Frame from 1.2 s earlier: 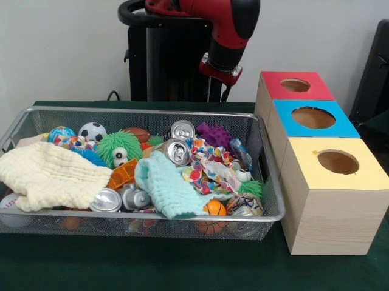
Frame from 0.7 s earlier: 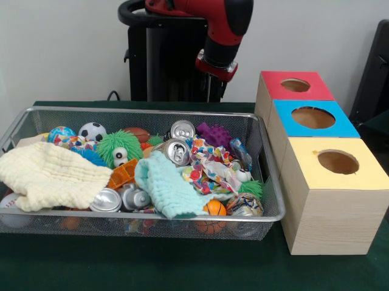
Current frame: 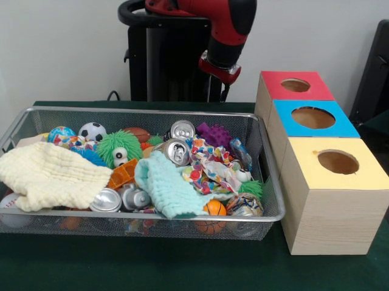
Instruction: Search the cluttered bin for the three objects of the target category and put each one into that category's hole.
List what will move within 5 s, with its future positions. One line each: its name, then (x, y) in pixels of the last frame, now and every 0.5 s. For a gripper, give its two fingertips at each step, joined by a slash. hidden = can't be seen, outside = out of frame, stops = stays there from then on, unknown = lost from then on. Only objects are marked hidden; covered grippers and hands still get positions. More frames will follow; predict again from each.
gripper: (218, 98)/(205, 91) (222, 93)/(208, 87) (222, 89)/(208, 83) (222, 92)/(207, 87) (216, 101)/(202, 96) (214, 106)/(199, 102) (212, 109)/(198, 105) (212, 112)/(198, 108) (211, 112)/(197, 108) (209, 116)/(196, 112) (209, 118)/(196, 114)

